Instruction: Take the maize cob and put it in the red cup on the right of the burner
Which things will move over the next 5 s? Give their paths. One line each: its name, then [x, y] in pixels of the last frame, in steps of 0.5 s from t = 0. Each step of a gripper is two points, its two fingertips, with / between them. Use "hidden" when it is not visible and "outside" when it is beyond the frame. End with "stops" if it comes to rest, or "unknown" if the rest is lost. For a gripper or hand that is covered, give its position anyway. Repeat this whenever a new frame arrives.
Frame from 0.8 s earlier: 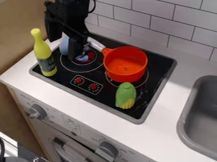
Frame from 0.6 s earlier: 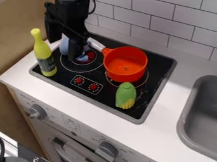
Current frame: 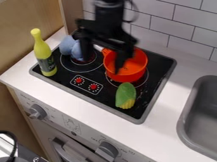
green and yellow maize cob: [126, 96] [126, 96] [126, 96] [125, 95] [124, 95] [124, 75] [123, 56] [123, 51] [123, 57] [126, 57] [126, 57]
black robot gripper: [86, 61]/[117, 73] [106, 66]/[140, 76] [109, 76]/[141, 87] [106, 86]/[137, 99] [108, 95]/[134, 107] [109, 76]/[134, 86] [110, 56]/[134, 65] [111, 51]/[134, 60] [110, 54]/[134, 64] [109, 54]/[137, 65] [104, 47]/[133, 59]

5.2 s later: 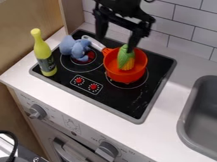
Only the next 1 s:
black robot gripper: [100, 40]/[130, 52] [71, 31]/[94, 47] [53, 31]/[70, 50]

